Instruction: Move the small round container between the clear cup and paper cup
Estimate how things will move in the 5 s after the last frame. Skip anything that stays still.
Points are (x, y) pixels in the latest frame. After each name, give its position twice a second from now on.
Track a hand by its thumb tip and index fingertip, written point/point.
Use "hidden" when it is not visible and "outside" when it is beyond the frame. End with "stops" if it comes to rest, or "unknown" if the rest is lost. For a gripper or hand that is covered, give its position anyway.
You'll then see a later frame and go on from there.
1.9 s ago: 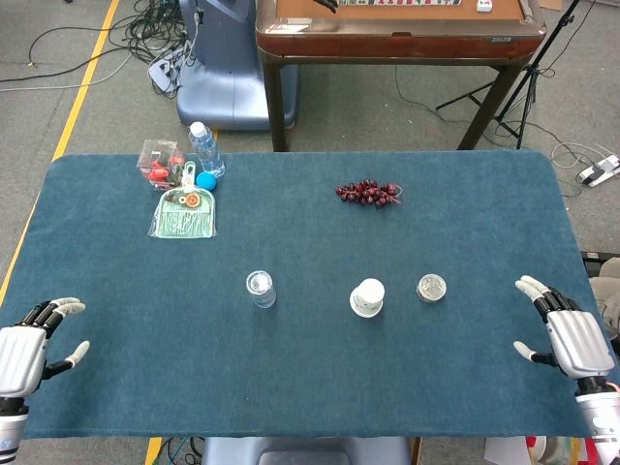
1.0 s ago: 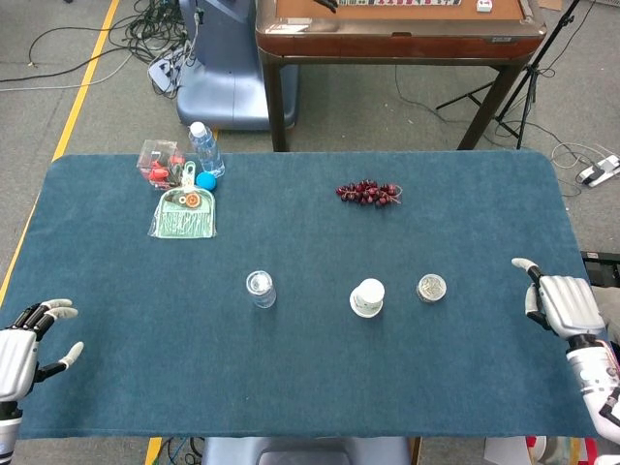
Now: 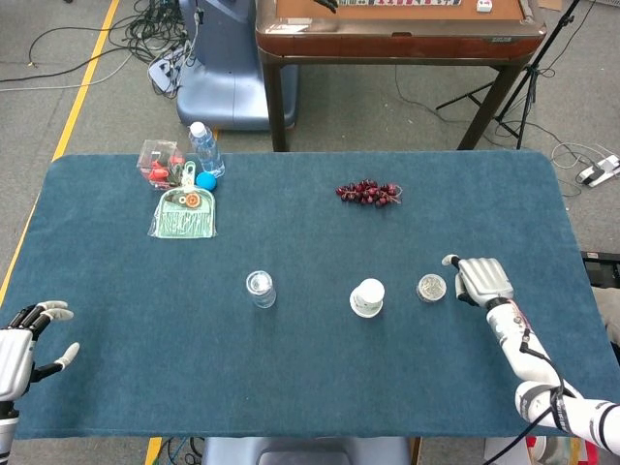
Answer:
small round clear container: (431, 288) (431, 288) (431, 290) (435, 307) (440, 325) (444, 334) stops
right robot hand: (459, 276)/(444, 263) (446, 280)/(431, 267) (443, 285)/(428, 274) (445, 300)/(430, 292) (445, 316)/(432, 311) (446, 322)/(435, 313) (459, 325)/(438, 286) (474, 328)/(447, 274) (469, 328)/(444, 275) (477, 325)/(475, 309) (471, 329)/(469, 313)

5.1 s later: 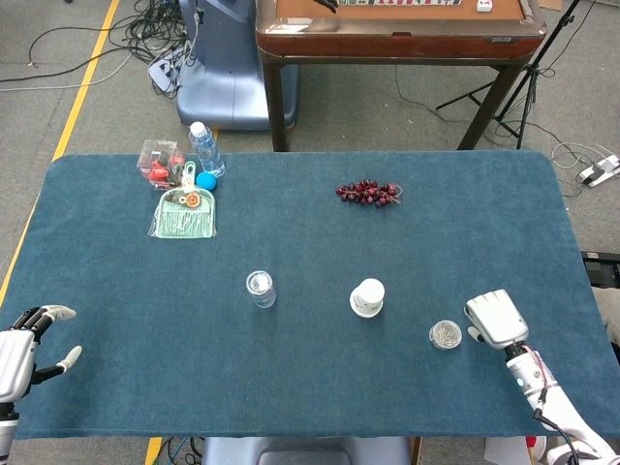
small round clear container: (445, 335) (436, 336) (415, 342) (396, 348) (380, 356) (364, 363) (359, 365) (359, 365) (356, 363) (349, 356) (338, 348)
left robot hand: (79, 348)/(75, 314) (78, 348)/(73, 314) (73, 346)/(67, 313) (66, 344)/(59, 311) (64, 344)/(56, 310) (63, 344)/(55, 311) (63, 344)/(55, 311) (63, 344)/(55, 312) (62, 344)/(54, 312) stops
right robot hand: (470, 329)/(468, 314) (451, 330)/(449, 317) (429, 335)/(428, 323) (411, 341)/(408, 327) (392, 346)/(390, 330) (378, 354)/(375, 337) (377, 356)/(375, 339) (381, 370)/(378, 353) (373, 376)/(368, 358) (363, 368)/(359, 350) (349, 360)/(346, 343)

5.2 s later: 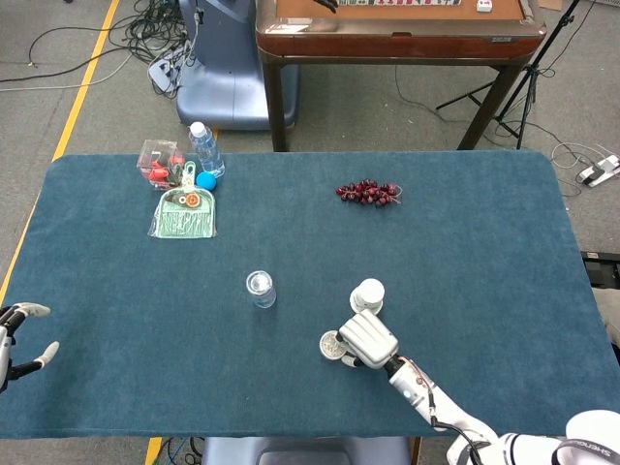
small round clear container: (333, 345) (322, 333) (313, 320) (308, 308) (307, 302) (307, 301) (308, 298) stops
right robot hand: (343, 357)/(339, 340) (330, 348)/(327, 329) (320, 335)/(318, 317) (316, 321)/(314, 305) (317, 312)/(316, 297) (314, 313)/(314, 298) (313, 311)/(315, 294) (316, 309)/(319, 292) (353, 313)/(348, 283) (414, 320)/(409, 288) (488, 333)/(491, 312)

